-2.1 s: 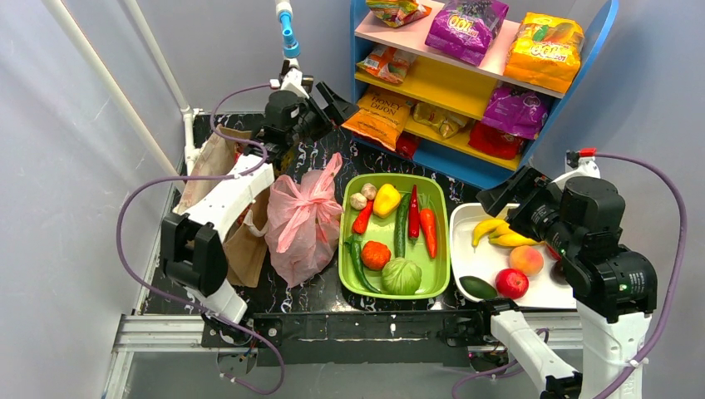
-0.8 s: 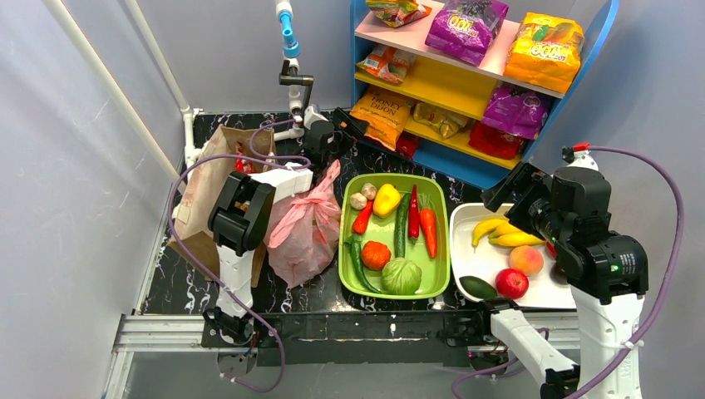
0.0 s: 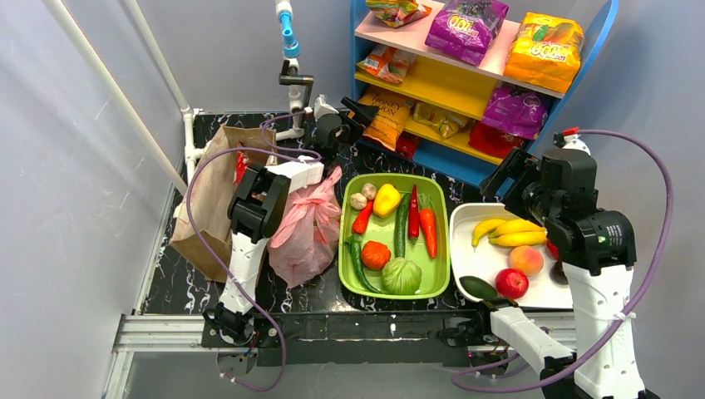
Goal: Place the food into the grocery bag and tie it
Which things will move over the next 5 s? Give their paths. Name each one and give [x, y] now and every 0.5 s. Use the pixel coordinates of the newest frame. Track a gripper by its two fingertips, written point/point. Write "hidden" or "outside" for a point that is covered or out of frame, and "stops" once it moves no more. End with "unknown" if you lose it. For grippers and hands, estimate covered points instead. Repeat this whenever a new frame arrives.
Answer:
orange chip bag: [379, 117] [381, 117] [381, 119] [377, 120] [371, 120] [343, 118] [288, 129] [216, 157] [205, 204] [223, 215] [226, 211]
robot's left gripper: [365, 122]/[378, 107] [377, 118]/[380, 114] [375, 123]/[377, 120] [364, 123]/[366, 120] [357, 120]/[359, 117] [329, 113]/[333, 112] [267, 136]/[273, 136] [208, 174]/[216, 174] [204, 207]/[211, 207] [221, 201]/[228, 200] [223, 206]/[229, 205]
robot's right gripper: [483, 182]/[517, 201] [483, 183]/[517, 201] [484, 183]/[517, 201] [478, 187]/[510, 204] [473, 192]/[504, 208] [463, 188]/[492, 202] [452, 184]/[479, 197] [447, 186]/[473, 199] stops

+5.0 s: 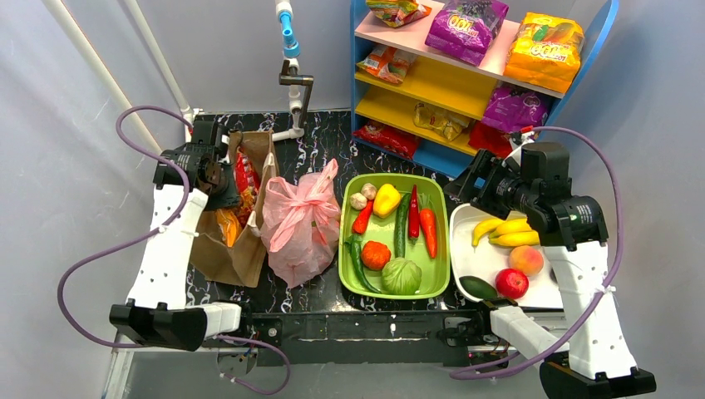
pink plastic bag: [301, 225] [301, 225] [301, 225] [301, 225] [301, 225] [300, 228] [295, 223] [280, 192] [266, 162] [252, 136] [237, 152]
robot's left gripper: [222, 207]/[229, 206] [216, 216]/[235, 212] [200, 185]/[238, 175] [250, 167]/[286, 179] [294, 172]/[319, 195] [298, 193]/[318, 218] [300, 200]/[310, 214] [304, 207]/[304, 207] [295, 181]/[295, 181] [254, 124]/[254, 124] [219, 88]/[219, 88]

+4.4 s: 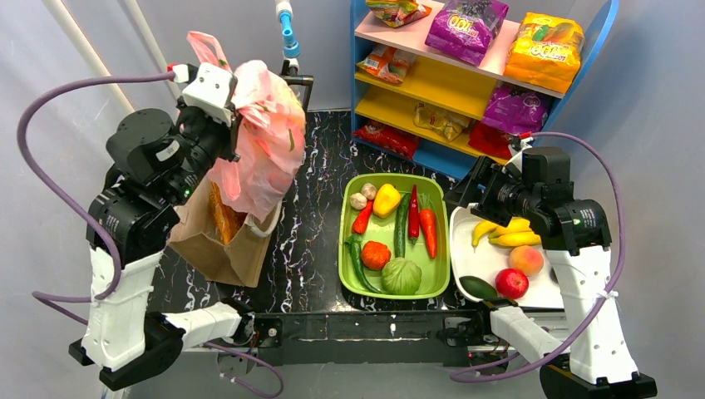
pink plastic bag: [253, 134] [239, 150] [225, 165] [224, 174] [229, 181] [233, 186] [236, 188] [236, 191] [235, 191] [234, 191] [243, 194]
brown paper grocery bag: [226, 206] [227, 206] [229, 206] [230, 206] [231, 205] [233, 205] [235, 205] [233, 206] [233, 206] [232, 206] [244, 208]
robot's left gripper: [241, 110]/[241, 110] [216, 92]/[216, 92] [217, 145]/[217, 145] [232, 186]/[232, 186] [235, 208]/[235, 208] [244, 213]/[244, 213] [218, 208]/[250, 208] [208, 178]/[241, 176] [259, 187]/[288, 190] [283, 197]/[297, 198] [295, 191]/[295, 191]

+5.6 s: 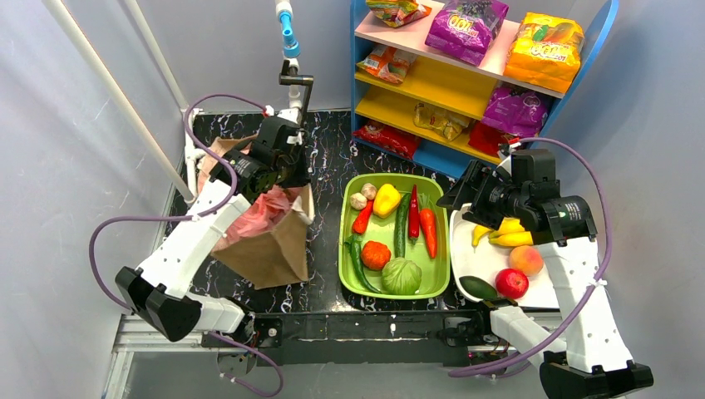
pink plastic bag: [253, 198] [293, 200] [292, 196] [291, 196] [290, 196] [285, 193] [286, 195] [285, 197] [281, 199] stops
brown paper grocery bag: [257, 211] [292, 212] [292, 209] [292, 209] [289, 210] [286, 205] [288, 208] stops
robot's left gripper: [310, 177]/[310, 177] [323, 156]/[344, 156] [231, 168]/[256, 163] [223, 203]/[240, 197] [238, 203]/[238, 203] [260, 183]/[260, 183] [276, 181]/[276, 181] [266, 178]/[266, 178] [251, 194]/[267, 192] [224, 179]/[261, 178] [212, 166]/[251, 166]
robot's right gripper: [439, 201]/[463, 215] [432, 189]/[454, 203] [376, 163]/[398, 173] [345, 176]/[363, 182] [338, 192]/[342, 193] [318, 189]/[318, 189] [303, 195]/[303, 195] [308, 186]/[308, 186] [305, 194]/[314, 194] [313, 176]/[335, 171] [376, 197]/[404, 187]

